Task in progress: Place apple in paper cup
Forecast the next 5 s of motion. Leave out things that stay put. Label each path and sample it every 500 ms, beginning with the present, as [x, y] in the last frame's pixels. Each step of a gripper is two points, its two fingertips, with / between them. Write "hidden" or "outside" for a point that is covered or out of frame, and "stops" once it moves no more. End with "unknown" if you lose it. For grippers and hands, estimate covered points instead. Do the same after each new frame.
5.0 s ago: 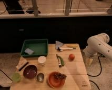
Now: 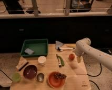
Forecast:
robot's right gripper: [78, 63]/[73, 53] [78, 63]/[73, 53] [78, 63]/[73, 54] [78, 63]/[72, 54] [78, 63]/[72, 54] [78, 63]/[72, 54] [79, 64]/[72, 55] stops

